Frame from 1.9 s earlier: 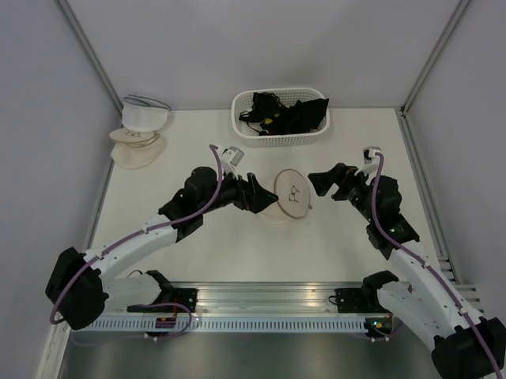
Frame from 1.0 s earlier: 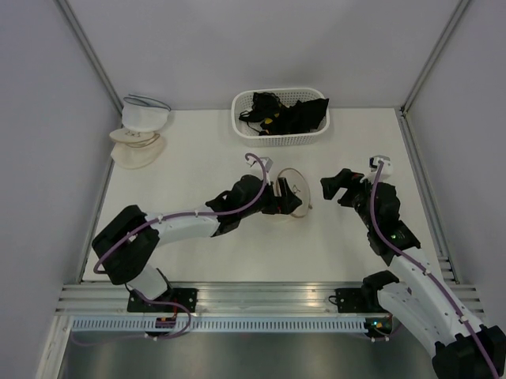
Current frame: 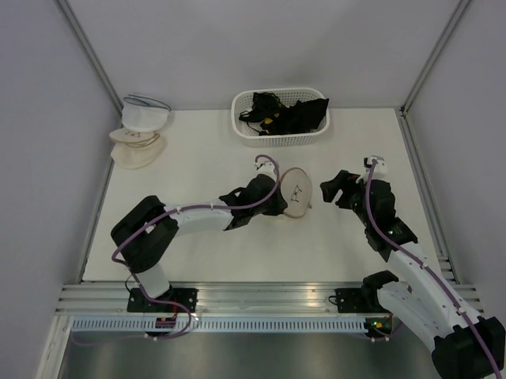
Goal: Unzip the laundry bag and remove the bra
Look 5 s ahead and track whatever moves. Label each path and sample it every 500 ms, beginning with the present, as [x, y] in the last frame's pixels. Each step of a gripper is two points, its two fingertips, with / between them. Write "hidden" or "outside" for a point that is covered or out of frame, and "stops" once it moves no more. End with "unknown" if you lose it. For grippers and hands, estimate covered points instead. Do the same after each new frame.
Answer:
round cream mesh laundry bag: [289, 195] [290, 203] [289, 206] [286, 202] [289, 201] [293, 201] [291, 201] [281, 202] [276, 198] stops
robot's left gripper: [286, 204]/[286, 204] [278, 204]/[278, 204] [275, 205]/[275, 205] [274, 205]/[274, 205] [255, 186]/[267, 186] [262, 215]/[274, 212] [271, 205]/[282, 200] [279, 203]/[282, 202] [277, 200]/[277, 200] [277, 196]/[277, 196] [280, 198]/[280, 198]
robot's right gripper: [322, 184]/[342, 187] [309, 190]/[328, 190] [304, 195]/[318, 193] [304, 198]/[304, 197] [303, 197]/[303, 197] [307, 202]/[307, 202] [304, 200]/[304, 200] [295, 201]/[295, 201] [296, 190]/[309, 195] [289, 217]/[297, 216] [284, 217]/[291, 215]

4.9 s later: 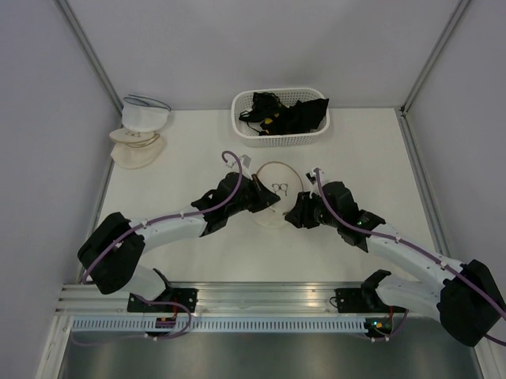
round cream mesh laundry bag: [277, 195] [278, 197] [278, 194] [276, 194] [271, 192] [266, 193] [266, 193] [266, 194] [266, 194] [268, 195] [274, 193]
robot's left gripper: [279, 197]/[279, 197] [279, 199]/[279, 199] [278, 196]/[278, 196] [279, 196]/[279, 196] [271, 195]/[271, 195] [267, 199]/[267, 199] [264, 200]/[264, 200] [266, 201]/[266, 201] [267, 200]/[267, 200] stops
robot's right gripper: [285, 218]/[293, 216] [286, 216]/[287, 216] [285, 218]/[288, 217] [286, 216]/[286, 216] [289, 209]/[289, 209] [286, 210]/[286, 210] [290, 219]/[296, 217] [280, 219]/[287, 217] [276, 216]/[279, 214] [285, 214]/[285, 214] [305, 202]/[305, 202]

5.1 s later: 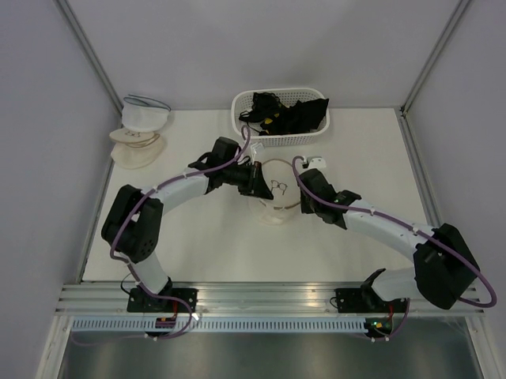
round cream mesh laundry bag: [276, 192] [273, 196] [271, 201] [269, 203] [268, 204] [267, 206] [269, 204] [276, 193] [285, 179] [286, 192] [285, 194]
robot's left gripper: [271, 197]/[272, 197] [243, 191]/[261, 188] [259, 215]/[274, 210] [254, 211]/[268, 203] [250, 221]/[262, 204] [262, 220]/[269, 208] [267, 212]/[267, 212] [271, 196]/[271, 196] [274, 174]/[277, 173] [250, 200]/[267, 192] [267, 207]/[279, 201]
robot's right gripper: [307, 201]/[307, 201] [289, 218]/[289, 218] [271, 220]/[271, 220] [273, 217]/[273, 217] [273, 219]/[273, 219] [272, 226]/[272, 226] [281, 223]/[281, 223] [301, 213]/[301, 213] [300, 205]/[300, 205] [284, 218]/[284, 218] [275, 217]/[275, 217]

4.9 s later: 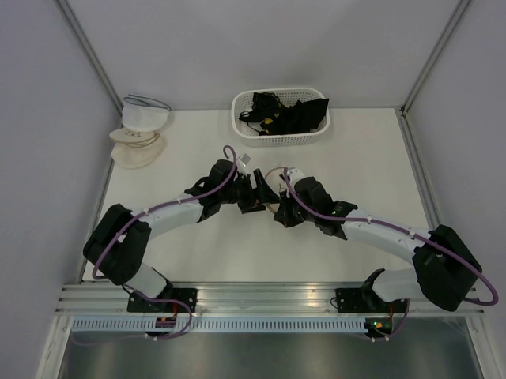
round cream mesh laundry bag: [285, 193] [285, 195] [283, 191] [283, 183] [281, 192] [283, 195] [284, 196] [283, 191] [286, 189] stops
robot's left gripper: [266, 207]/[280, 200] [273, 203]/[273, 203] [265, 195]/[265, 195] [263, 177]/[266, 176] [250, 195]/[267, 186] [267, 199]/[271, 196] [268, 196]/[268, 196] [265, 192]/[265, 192] [262, 195]/[271, 191] [249, 187]/[265, 180] [251, 179]/[268, 175]
robot's right gripper: [275, 217]/[275, 217] [277, 216]/[277, 216] [298, 218]/[298, 218] [304, 205]/[304, 205] [282, 216]/[282, 216] [276, 220]/[276, 220] [283, 221]/[283, 221] [309, 208]/[309, 208] [318, 196]/[321, 196] [321, 197]/[344, 199] [316, 197]/[339, 199]

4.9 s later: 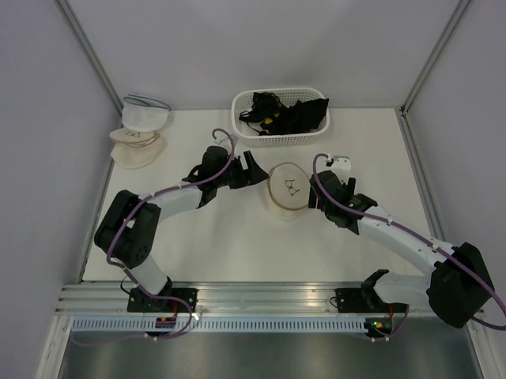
round cream mesh laundry bag: [288, 191] [288, 193] [289, 195] [288, 199] [291, 204] [293, 205] [295, 205] [312, 204] stops
robot's left gripper: [251, 180]/[268, 176] [258, 181]/[267, 179] [268, 179]/[268, 179] [274, 183]/[274, 183] [275, 194]/[275, 191] [275, 193]/[276, 190] [277, 193]/[277, 191] [278, 192]/[278, 190] [296, 179]/[301, 176] [288, 190]/[297, 190] [294, 198]/[294, 198]
robot's right gripper: [317, 197]/[339, 199] [319, 198]/[330, 198] [303, 196]/[316, 196] [286, 192]/[302, 191] [275, 190]/[291, 188] [275, 195]/[290, 193] [277, 197]/[288, 196] [311, 193]/[311, 193] [315, 194]/[316, 194] [313, 194]/[320, 194] [308, 194]/[316, 194]

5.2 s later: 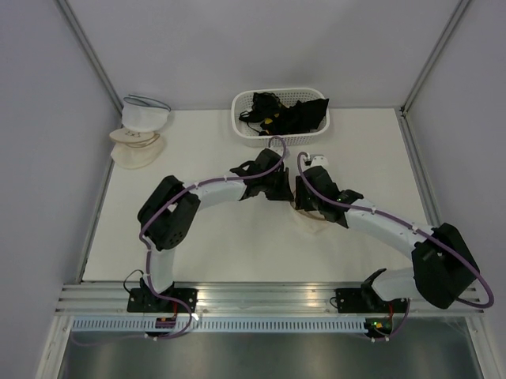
round cream mesh laundry bag: [311, 205] [310, 207] [306, 208] [304, 208] [304, 209] [304, 209] [302, 202] [297, 197] [297, 202] [300, 209] [307, 209]
white bra: hidden hidden [298, 210] [291, 212] [291, 214] [290, 214] [289, 197] [282, 181] [291, 178] [307, 173] [301, 140]
robot's left gripper: [293, 199]/[293, 199] [291, 201]/[291, 201] [271, 201]/[271, 201] [270, 208]/[270, 208] stops
robot's right gripper: [297, 199]/[309, 198] [319, 192]/[334, 192] [367, 185]/[382, 191] [306, 200]/[319, 201] [284, 212]/[296, 210] [284, 214]/[284, 214] [294, 194]/[294, 194] [283, 171]/[283, 171] [316, 177]/[316, 177] [320, 171]/[320, 171] [317, 115]/[317, 115]

